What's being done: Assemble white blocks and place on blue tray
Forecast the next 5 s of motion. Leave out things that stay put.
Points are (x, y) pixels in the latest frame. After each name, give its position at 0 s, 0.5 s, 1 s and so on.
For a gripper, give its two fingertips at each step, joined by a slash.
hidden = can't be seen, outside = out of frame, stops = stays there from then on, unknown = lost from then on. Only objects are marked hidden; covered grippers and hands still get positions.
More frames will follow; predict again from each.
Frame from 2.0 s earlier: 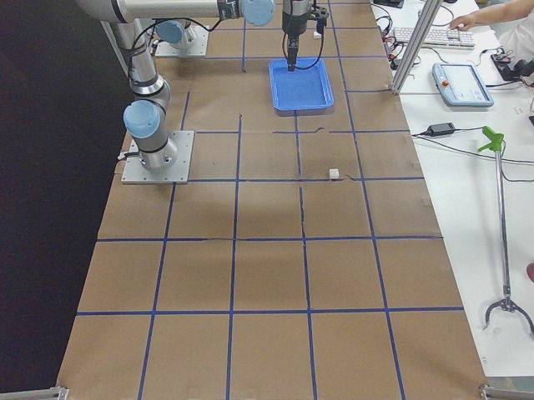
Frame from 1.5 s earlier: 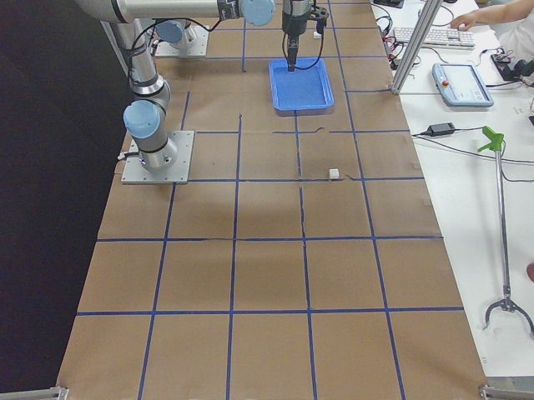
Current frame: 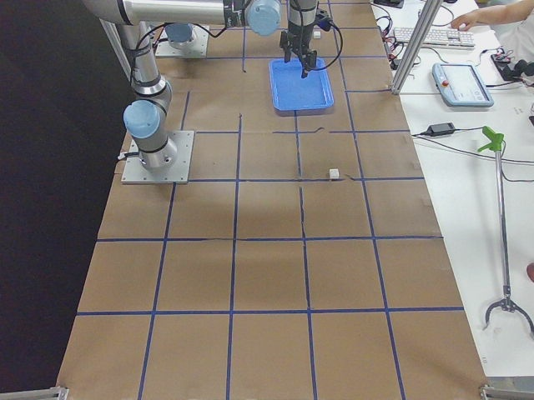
white block: (317, 35) hidden hidden hidden hidden (317, 35) (317, 35) (318, 35) (319, 34) (312, 50) (303, 69)
right gripper: (287, 62)/(304, 78) (310, 90)/(331, 98) (332, 118)/(359, 118) (337, 137)/(365, 135) (331, 150)/(358, 149) (326, 163)/(350, 163) (323, 171)/(347, 171) (325, 173)/(343, 173) (328, 175)/(340, 175) (329, 172)/(340, 172) (329, 168)/(340, 168)
left gripper: outside outside (285, 19)/(299, 14) (290, 22)/(304, 18) (297, 26)/(314, 23) (305, 30)/(323, 29) (307, 34)/(325, 33) (311, 34)/(325, 34) (315, 34)/(324, 34) (308, 50)/(316, 50) (298, 69)/(307, 69)

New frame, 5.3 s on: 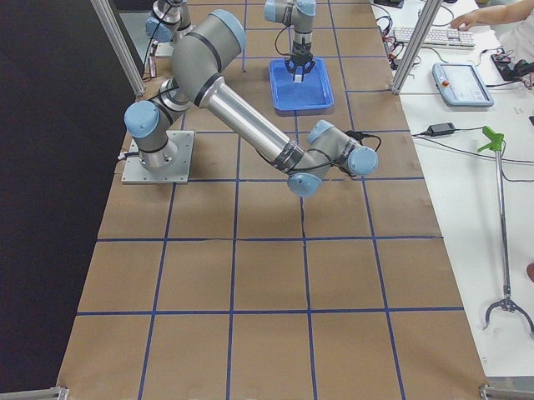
right gripper: (329, 166)/(340, 166) (323, 146)/(334, 146) (318, 126)/(329, 126) (313, 115)/(323, 115) (308, 104)/(318, 104) (303, 96)/(312, 96) (298, 91)/(308, 91) (293, 87)/(303, 87) (291, 84)/(300, 84) stops
left gripper: (294, 78)/(303, 78) (292, 80)/(301, 80) (290, 82)/(299, 82) (283, 65)/(297, 65) (276, 47)/(295, 47) (271, 34)/(294, 34) outside outside outside outside outside

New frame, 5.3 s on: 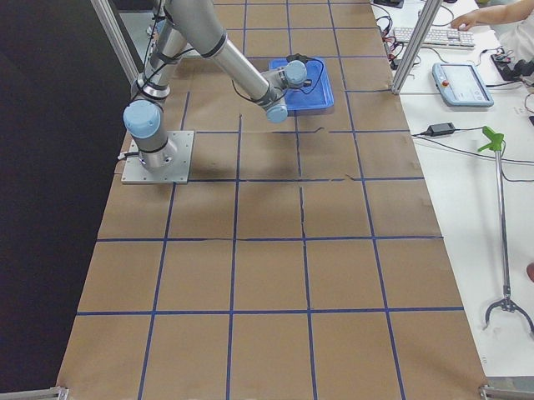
right gripper: (289, 82)/(298, 82) (289, 82)/(298, 82) (289, 82)/(298, 82) (289, 82)/(298, 82) (289, 82)/(298, 82) (289, 82)/(298, 82) (289, 82)/(298, 82) (289, 82)/(298, 82) (289, 82)/(298, 82) (290, 77)/(304, 81) (292, 73)/(311, 80)

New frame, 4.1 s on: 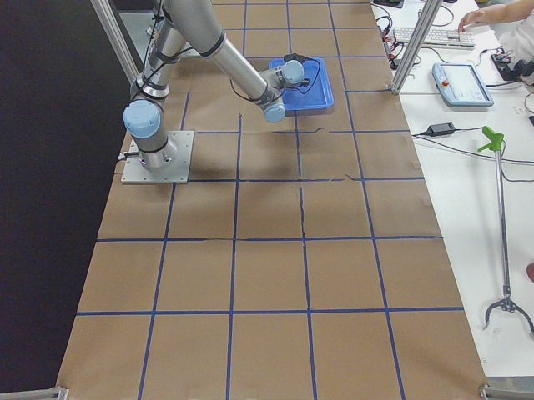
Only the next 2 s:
right gripper: (289, 82)/(298, 82) (290, 77)/(305, 81) (293, 72)/(312, 80) (300, 67)/(319, 78) (303, 65)/(320, 78)

